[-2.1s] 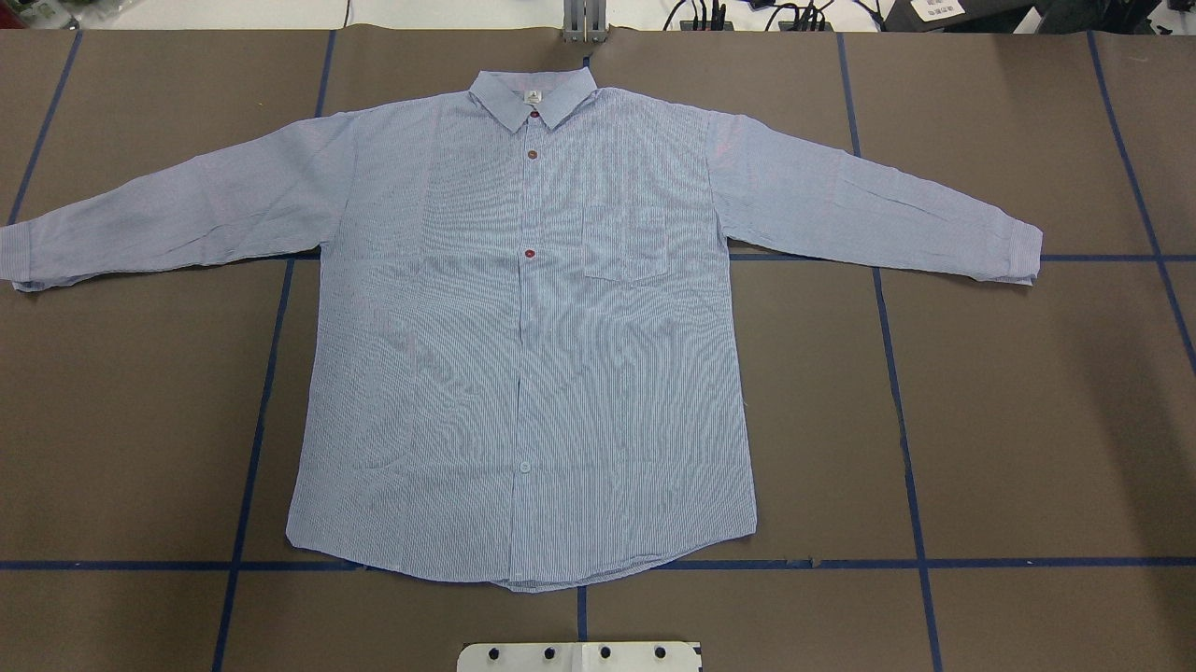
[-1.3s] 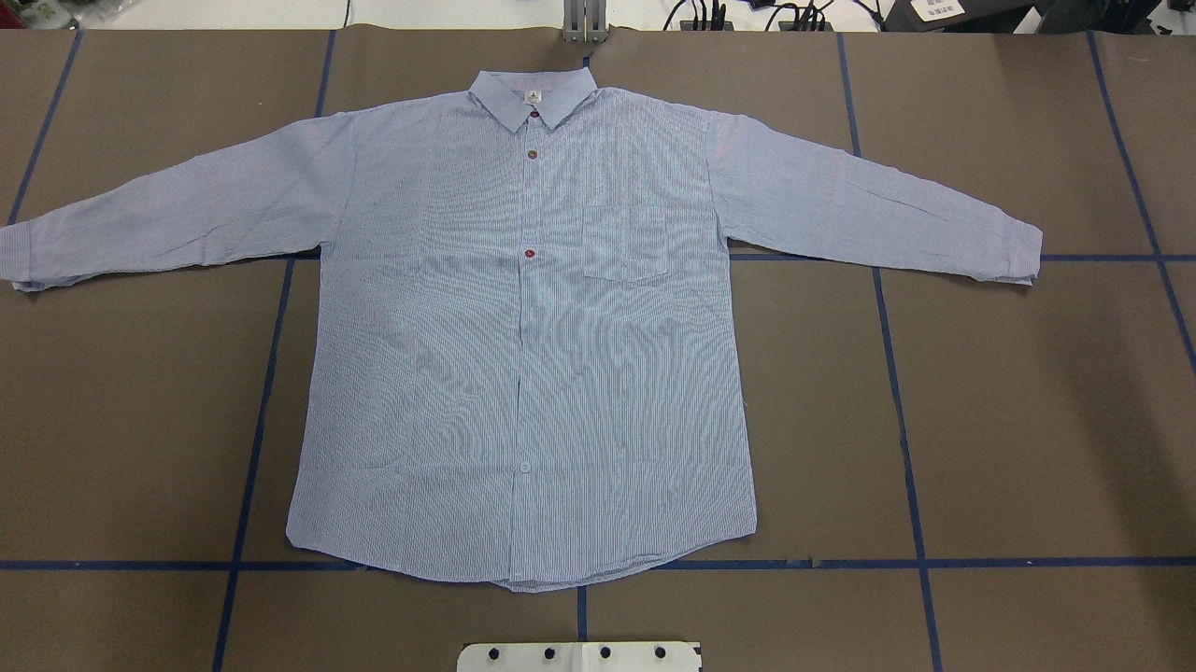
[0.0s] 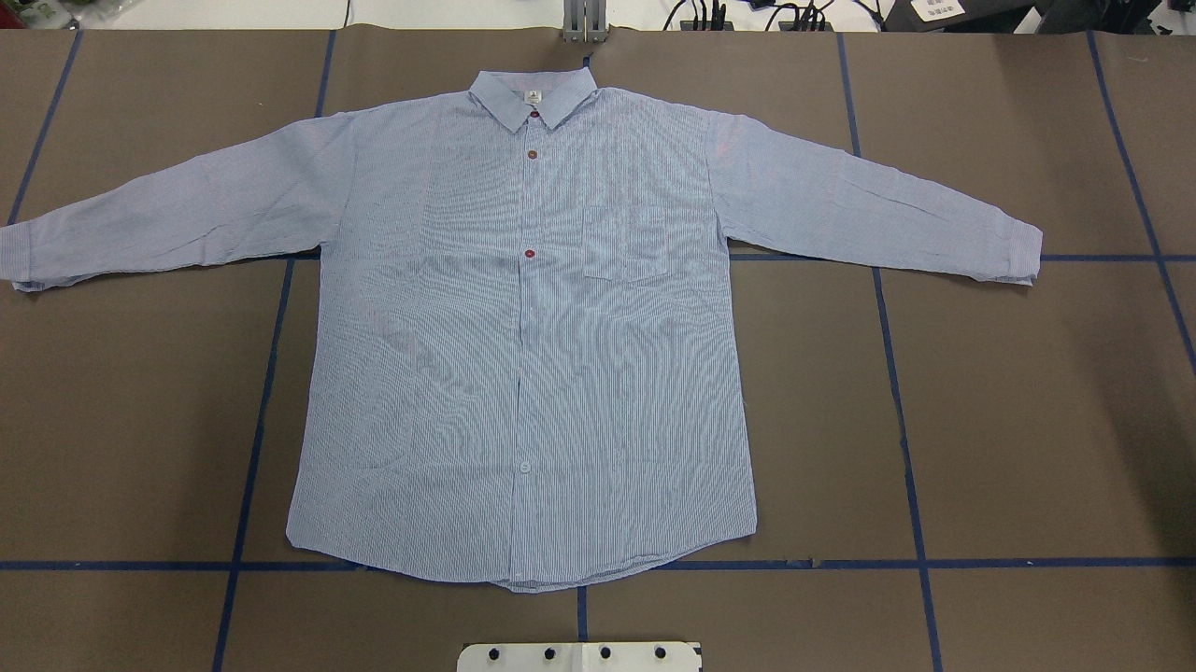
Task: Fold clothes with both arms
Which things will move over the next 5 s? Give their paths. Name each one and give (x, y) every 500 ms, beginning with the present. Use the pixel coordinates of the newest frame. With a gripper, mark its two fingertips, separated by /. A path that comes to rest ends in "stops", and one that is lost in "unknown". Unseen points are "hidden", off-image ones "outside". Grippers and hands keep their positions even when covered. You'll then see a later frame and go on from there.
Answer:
robot's right gripper: outside (1045, 240)/(1111, 243) (995, 255)/(1057, 261) (964, 252)/(1022, 257) (983, 256)/(1042, 261) (998, 258)/(1055, 264) (1001, 259)/(1047, 264) (1001, 260)/(1047, 265) (1008, 260)/(1030, 263) (1002, 247)/(1002, 247) (913, 178)/(913, 178)

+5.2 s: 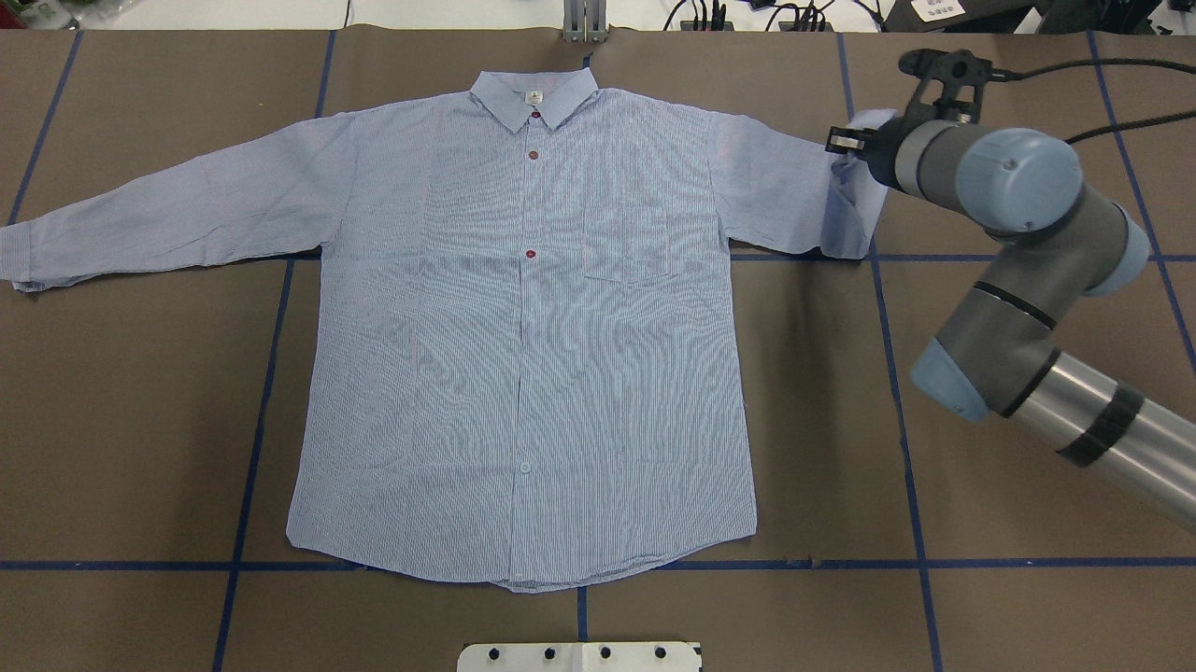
robot's left gripper: outside outside outside outside outside outside outside outside outside outside outside/(6, 254)
robot's right gripper: (847, 139)/(847, 139) (710, 86)/(711, 86) (583, 105)/(583, 105) (508, 156)/(508, 156) (464, 174)/(465, 174) (429, 169)/(433, 171) (376, 141)/(441, 164) (486, 91)/(561, 114) (685, 87)/(768, 91) (924, 102)/(1012, 90) (1028, 104)/(1118, 89)

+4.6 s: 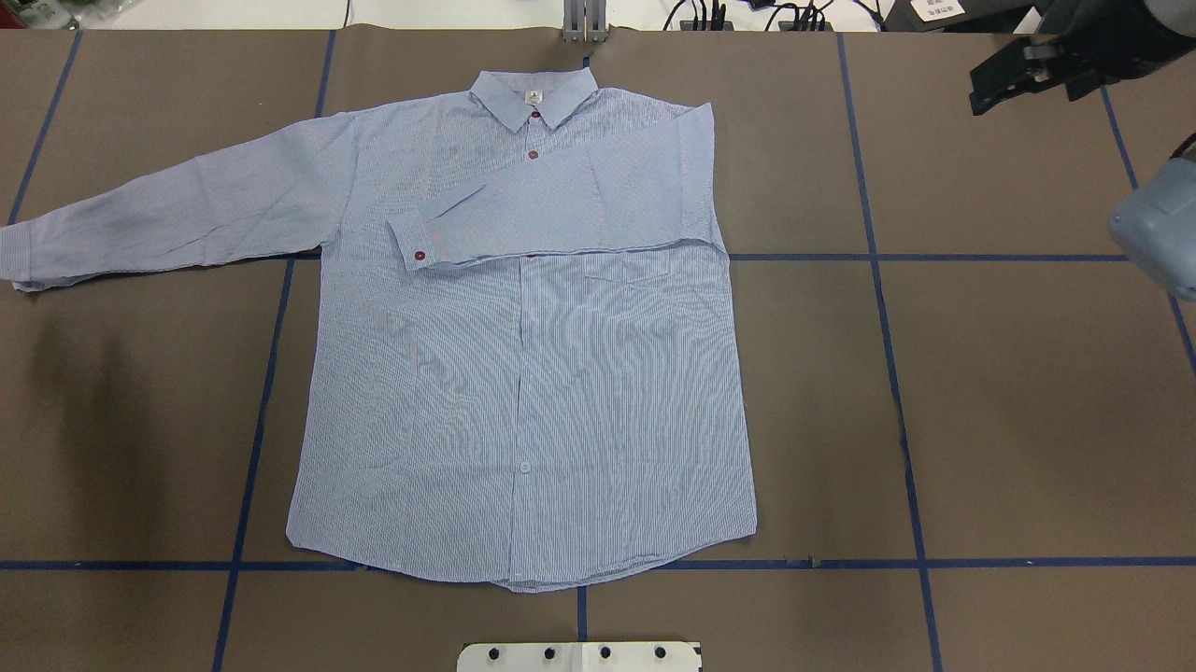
light blue striped shirt: (488, 325) (488, 325) (488, 325) (488, 325) (488, 325) (488, 325) (489, 325) (491, 325) (502, 329) (516, 333) (522, 336)
robot's left gripper: outside outside/(22, 256) outside/(33, 263) outside/(33, 266) (2, 266)/(39, 269) (6, 267)/(37, 269) (22, 268)/(27, 268) (67, 241)/(68, 241) (190, 182)/(191, 182) (395, 160)/(396, 160) (546, 169)/(547, 169)
robot's right gripper: (975, 106)/(1064, 92) (1032, 103)/(1122, 88) stops

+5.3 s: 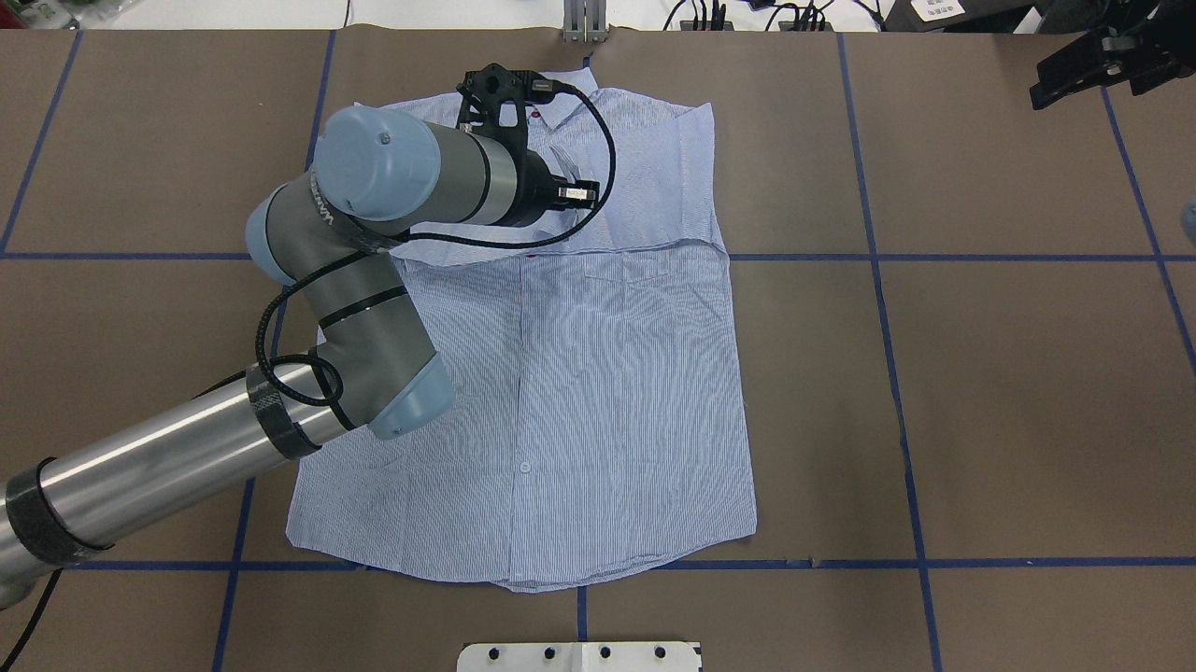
robot's left gripper: (584, 198)/(586, 199) (608, 240)/(614, 240) (594, 256)/(656, 265) (498, 286)/(574, 309) (373, 349)/(449, 364) (307, 435)/(379, 438) (334, 484)/(400, 480) (313, 479)/(381, 479) (281, 483)/(348, 498) (277, 494)/(343, 506) (285, 503)/(332, 511)
robot's right gripper: (1037, 100)/(1128, 86) (1037, 100)/(1128, 86) (1021, 100)/(1112, 91) (875, 190)/(966, 201) (787, 368)/(875, 390) (790, 412)/(877, 432) stops

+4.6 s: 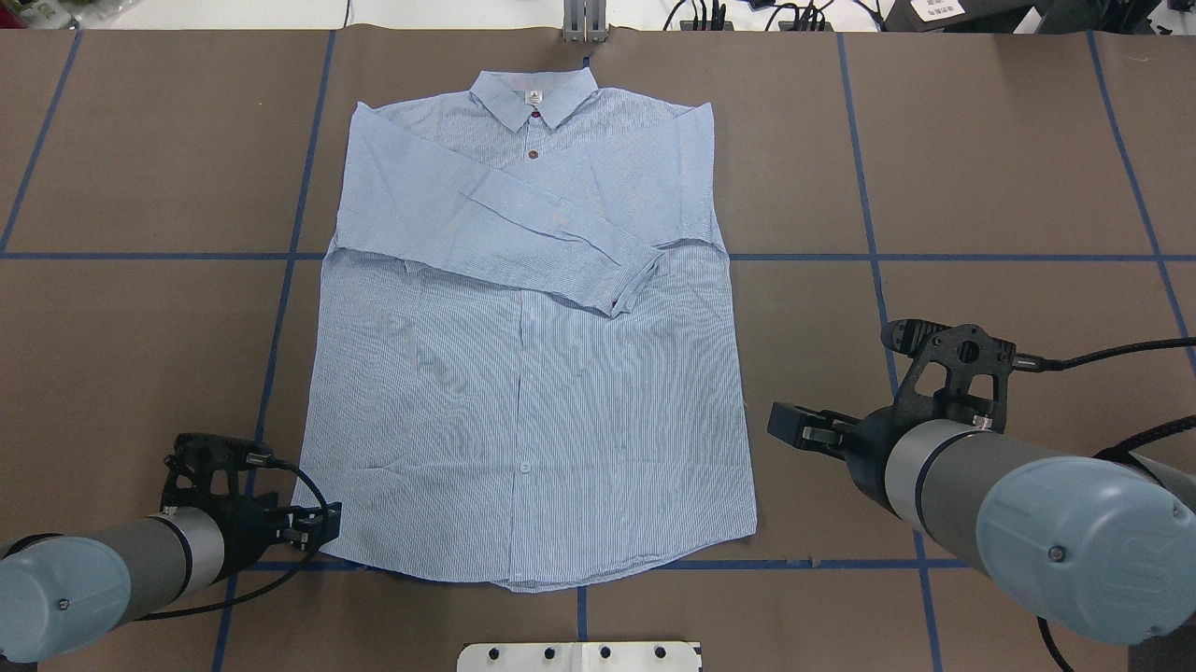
robot's left gripper: (278, 498)/(342, 510) (285, 503)/(331, 511) (284, 505)/(328, 513) (289, 517)/(329, 525) (296, 527)/(327, 534) (309, 528)/(310, 528) stops
robot's right gripper: (787, 415)/(875, 435) (787, 415)/(874, 435) (786, 415)/(874, 435) (787, 415)/(875, 435) (787, 415)/(874, 435) (787, 416)/(875, 436) (769, 451)/(855, 470) (736, 496)/(803, 512) (735, 503)/(781, 513) (740, 511)/(781, 519) (744, 519)/(779, 525)

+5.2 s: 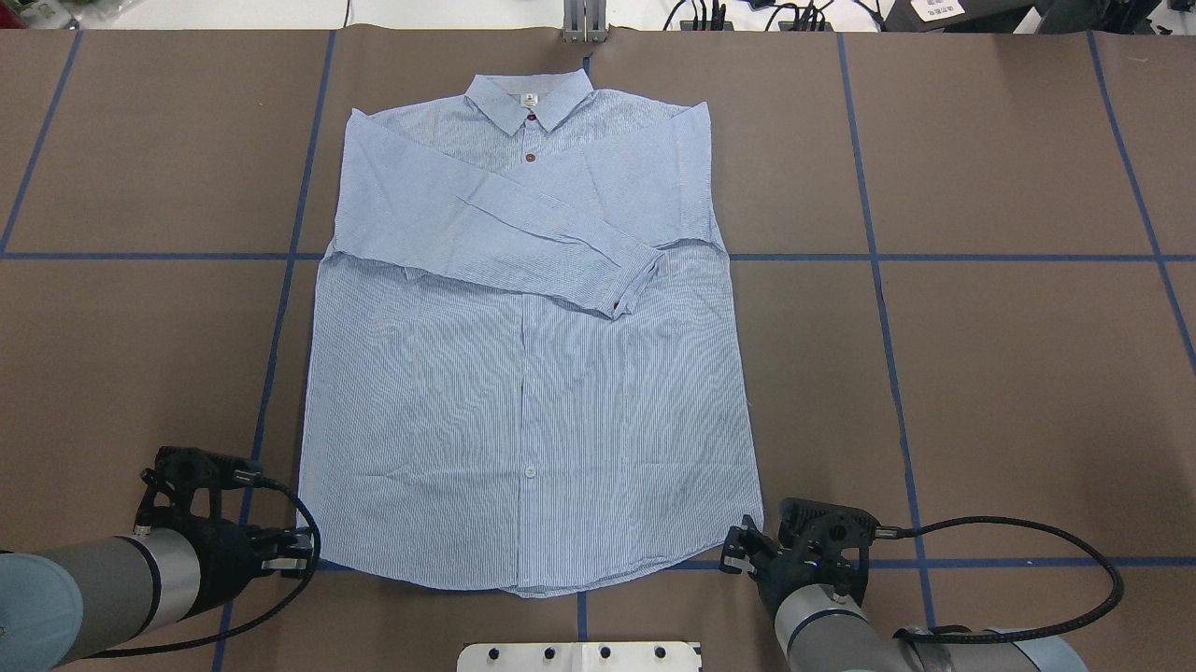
light blue striped shirt: (527, 343) (527, 343) (527, 343) (527, 343) (527, 346) (527, 367) (529, 435) (531, 398) (534, 340) (535, 325) (536, 319)
robot's left gripper: (309, 534)/(310, 534) (307, 533)/(309, 534) (308, 533)/(309, 534) (308, 533)/(309, 533) (310, 533)/(311, 533) (315, 548)/(316, 548) (246, 579)/(247, 579) (255, 444)/(257, 445) (281, 310)/(282, 311) (306, 248)/(307, 249) (319, 247)/(320, 248)
robot's right gripper: (745, 521)/(779, 527) (744, 524)/(775, 529) (743, 525)/(772, 530) (738, 524)/(759, 528) (739, 516)/(740, 516) (766, 509)/(767, 509) (825, 512)/(826, 512) (812, 449)/(814, 449) (760, 323)/(761, 323) (753, 239)/(754, 239) (722, 212)/(723, 212)

